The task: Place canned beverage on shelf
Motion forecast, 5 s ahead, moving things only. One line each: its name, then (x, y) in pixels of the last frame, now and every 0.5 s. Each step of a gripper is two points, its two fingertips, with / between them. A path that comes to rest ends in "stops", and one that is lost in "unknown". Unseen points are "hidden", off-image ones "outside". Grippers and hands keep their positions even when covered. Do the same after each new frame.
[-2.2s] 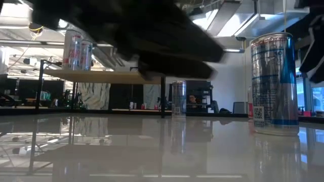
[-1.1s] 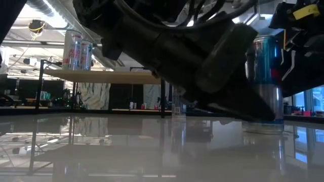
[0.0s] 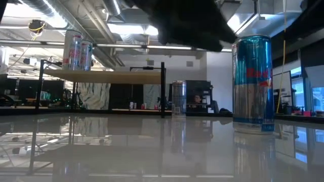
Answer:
teal and silver Red Bull can: (253, 84) (253, 84) (253, 84) (253, 84) (253, 84) (253, 84) (254, 84) (245, 78) (198, 45) (151, 12) (138, 12)
robot's left gripper: (221, 49)/(233, 40) (242, 9)/outside outside outside (232, 36)/(260, 0) (249, 47)/(285, 21) (243, 65)/(275, 50) (254, 59)/(271, 50) (212, 3)/outside outside outside
robot's right gripper: (305, 19)/(283, 36) outside/(264, 8) outside outside outside outside outside outside outside outside outside

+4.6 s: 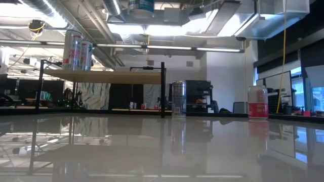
teal and silver Red Bull can: (141, 5) (137, 14) (132, 23) (123, 50) (114, 77) (111, 83) stops
robot's left gripper: outside outside (146, 8)/outside (135, 49)/(130, 38) (130, 64)/(122, 54) (131, 65)/(121, 52) (135, 43)/(124, 19) (136, 28)/(134, 0) (124, 42)/(129, 24) (116, 58)/(120, 49) (113, 70)/(114, 65)
robot's right gripper: outside outside (233, 40)/(234, 34) (226, 45)/(228, 38) (221, 41)/(222, 35) stops

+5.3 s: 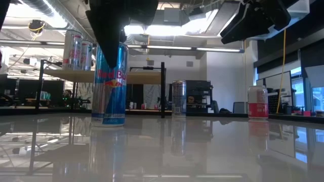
teal and silver Red Bull can: (110, 83) (110, 59) (110, 43) (110, 27) (108, 31) (105, 43) (103, 50) (100, 53) (97, 56) stops
robot's left gripper: (114, 71)/(113, 67) (115, 52)/(113, 46) (123, 15)/(123, 9) (115, 14)/(117, 11) (108, 29)/(110, 27) (108, 42)/(109, 41) (101, 46)/(103, 44) (97, 53)/(99, 51) (98, 53)/(100, 52) (97, 53)/(100, 52) (98, 47)/(101, 48)
robot's right gripper: (222, 42)/(221, 36) (222, 42)/(221, 36) (222, 42)/(221, 36) (223, 47)/(222, 40) (220, 59)/(219, 52) (214, 64)/(208, 59) (211, 64)/(202, 60) (210, 61)/(201, 58) stops

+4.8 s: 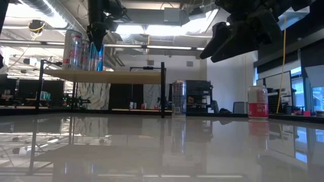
teal and silver Red Bull can: (179, 99) (179, 99) (179, 99) (179, 99) (179, 99) (179, 99) (179, 99) (182, 95) (187, 89) (191, 84) (181, 75)
robot's left gripper: (96, 52)/(99, 51) (104, 42)/(107, 43) (113, 40)/(116, 38) (117, 48)/(120, 49) (143, 53)/(145, 53) (151, 72)/(153, 75) (160, 75)/(164, 74) (160, 75)/(165, 74) (160, 75)/(165, 74) (160, 74)/(164, 73) (161, 76)/(162, 72)
robot's right gripper: (211, 61)/(201, 58) (211, 61)/(201, 58) (211, 61)/(201, 58) (213, 63)/(202, 60) (217, 56)/(210, 55) (208, 68)/(211, 67) (185, 72)/(191, 72) (172, 80)/(179, 80) (172, 86)/(177, 86) (182, 72)/(184, 73) (185, 42)/(176, 48)

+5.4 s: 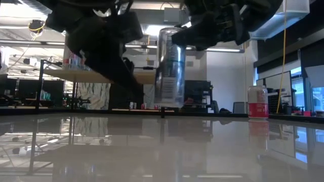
teal and silver Red Bull can: (170, 67) (168, 86) (166, 88) (167, 88) (167, 89) (167, 89) stops
robot's left gripper: (143, 96)/(138, 91) (141, 98)/(137, 95) (143, 96)/(140, 94) (150, 87)/(150, 88) (155, 85)/(153, 82) (155, 82)/(151, 76) (151, 78)/(150, 76) (157, 86)/(156, 83) (156, 85)/(154, 81) (156, 61)/(159, 55) (175, 50)/(183, 37)
robot's right gripper: (169, 39)/(157, 44) (165, 57)/(154, 60) (183, 43)/(168, 50) (213, 60)/(189, 70) (195, 72)/(176, 77) (196, 83)/(182, 82) (215, 69)/(193, 76) (193, 73)/(176, 77) (200, 84)/(186, 83) (229, 93)/(210, 93) (237, 109)/(217, 107)

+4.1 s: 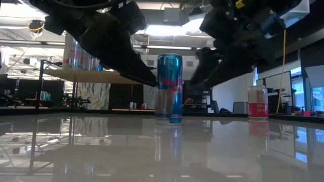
teal and silver Red Bull can: (169, 89) (169, 89) (169, 89) (169, 89) (169, 89) (169, 89) (159, 77) (131, 46) (102, 34) (89, 37) (88, 48)
robot's left gripper: (156, 85)/(154, 81) (161, 48)/(165, 38) (177, 47)/(185, 33) (179, 47)/(189, 34) (168, 66)/(178, 56) (170, 74)/(178, 66) (170, 75)/(174, 70) (134, 35)/(135, 30) (100, 22)/(101, 18) (93, 27)/(93, 25) (92, 41)/(92, 39)
robot's right gripper: (206, 86)/(191, 85) (229, 97)/(210, 97) (239, 111)/(218, 109) (241, 112)/(220, 110) (242, 112)/(220, 110) (242, 112)/(220, 110) (242, 112)/(220, 110) (243, 112)/(221, 111) (242, 111)/(220, 110) (226, 91)/(208, 94) (228, 89)/(209, 94)

